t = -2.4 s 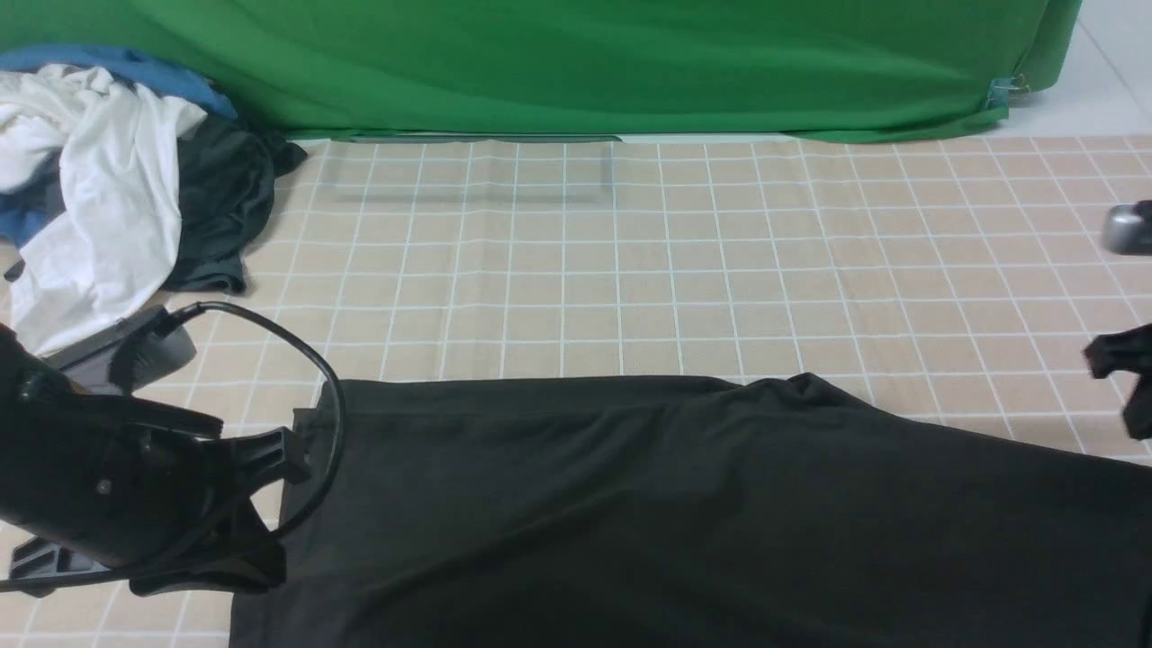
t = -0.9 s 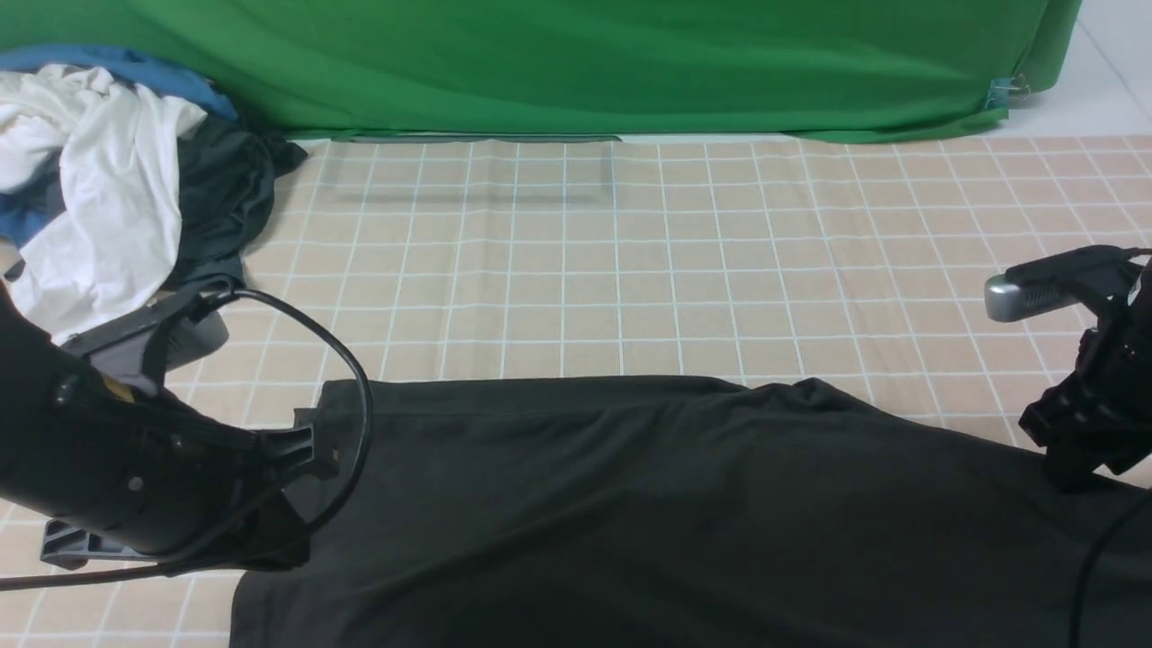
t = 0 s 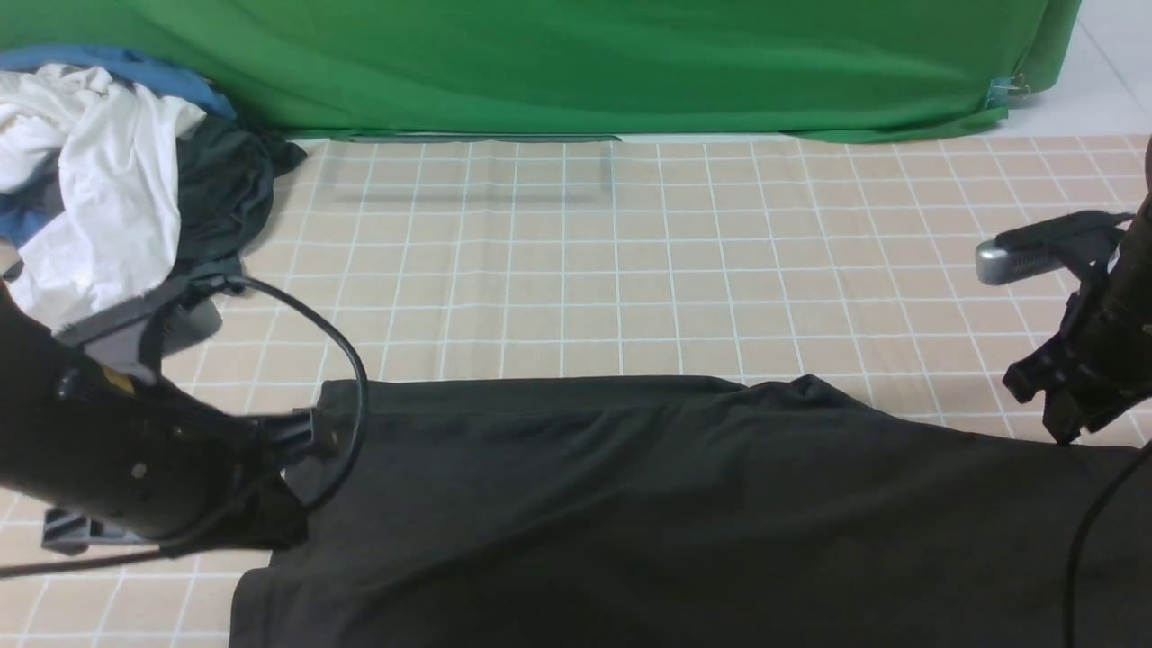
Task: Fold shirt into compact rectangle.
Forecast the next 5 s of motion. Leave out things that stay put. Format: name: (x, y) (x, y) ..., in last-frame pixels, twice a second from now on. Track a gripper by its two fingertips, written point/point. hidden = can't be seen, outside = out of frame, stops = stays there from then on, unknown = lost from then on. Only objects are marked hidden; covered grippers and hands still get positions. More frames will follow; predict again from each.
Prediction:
robot's left gripper: (287, 529)/(289, 528) (278, 408)/(298, 403) (301, 420)/(353, 411) (317, 369)/(322, 369) (311, 390)/(326, 388) (310, 425)/(334, 421) (317, 331)/(321, 330) (320, 357)/(324, 356) (284, 337)/(319, 331) (399, 358)/(401, 357) (397, 476)/(399, 476)
robot's right gripper: (1053, 430)/(1081, 422) (1142, 327)/outside outside outside outside outside outside outside outside outside outside

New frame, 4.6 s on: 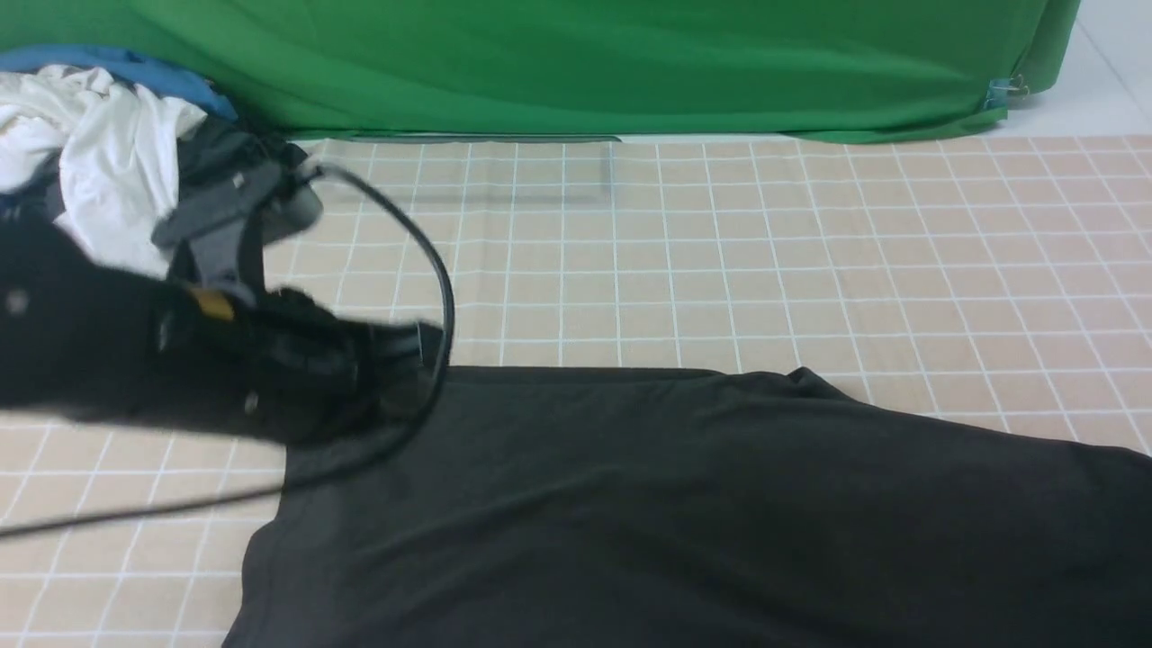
dark grey shirt: (689, 517) (689, 517) (694, 515) (702, 513) (702, 513) (702, 513) (702, 513) (702, 513) (702, 513) (719, 510) (732, 499)
robot's left gripper: (410, 392)/(412, 392) (392, 472)/(394, 472) (381, 498)/(384, 498) (380, 501)/(382, 501) (380, 504)/(382, 504) (379, 511)/(381, 511) (378, 520)/(380, 520) (375, 519)/(377, 519) (373, 519)/(375, 519) (363, 522)/(365, 522) (322, 513)/(325, 513)

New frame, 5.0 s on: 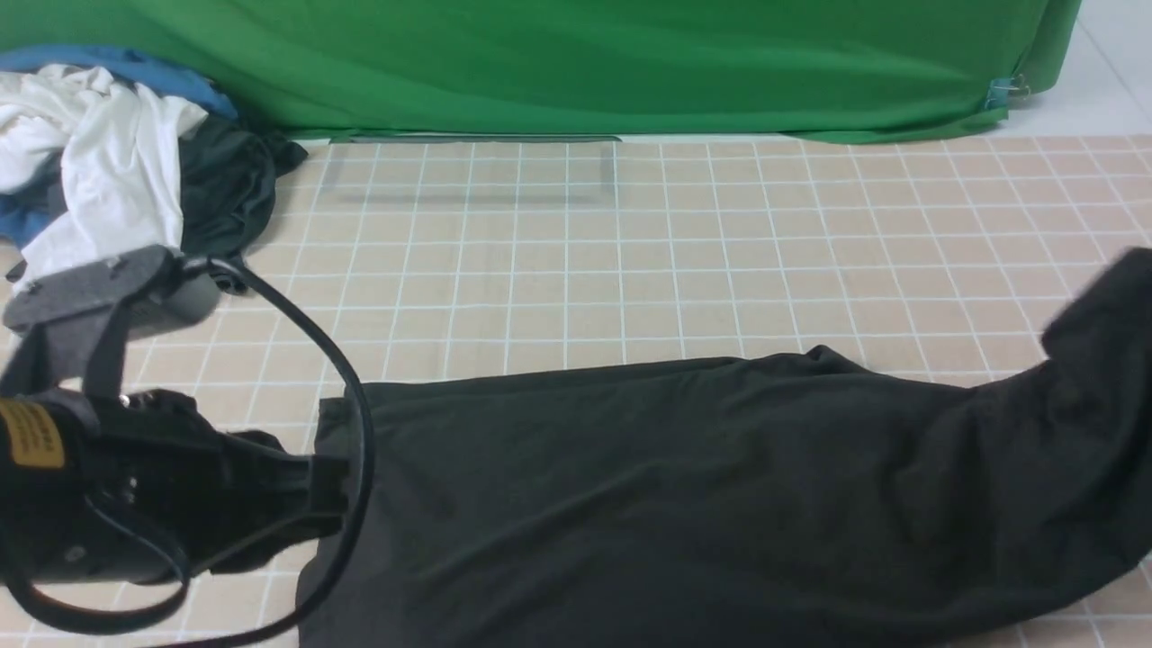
dark grey shirt: (733, 499) (645, 498) (587, 508) stops
robot's left gripper: (319, 510)/(321, 510) (192, 348)/(195, 348) (137, 332)/(140, 332) (132, 347)/(135, 347) (224, 398)/(226, 398) (427, 483)/(429, 482) (405, 598)/(406, 598) (332, 448)/(334, 447) (73, 466)/(75, 466) (119, 449)/(121, 449) (118, 445)/(119, 445)
robot's right gripper: outside (715, 270)/(733, 270) (415, 460)/(434, 457) (316, 457)/(386, 443) (676, 292)/(681, 289) (761, 526)/(766, 524) (766, 614)/(770, 612) (923, 297)/(928, 293) outside outside outside

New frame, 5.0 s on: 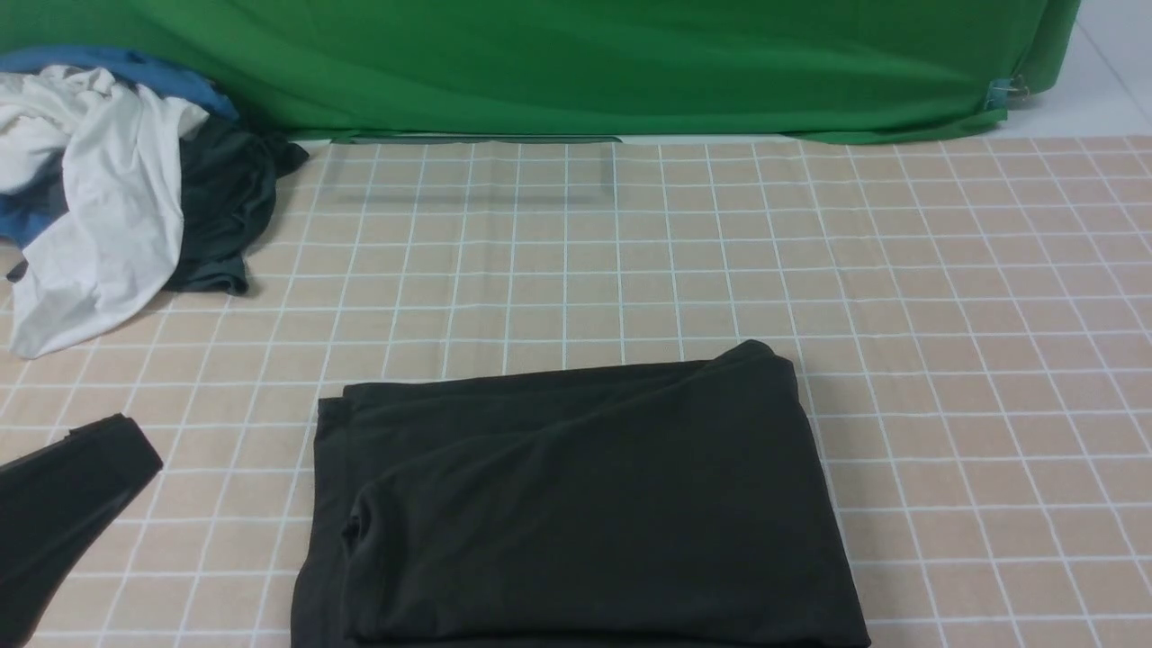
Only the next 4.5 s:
robot's left gripper: (118, 446)/(120, 446) (109, 441)/(111, 441) (18, 432)/(20, 432) (74, 556)/(76, 555) stops

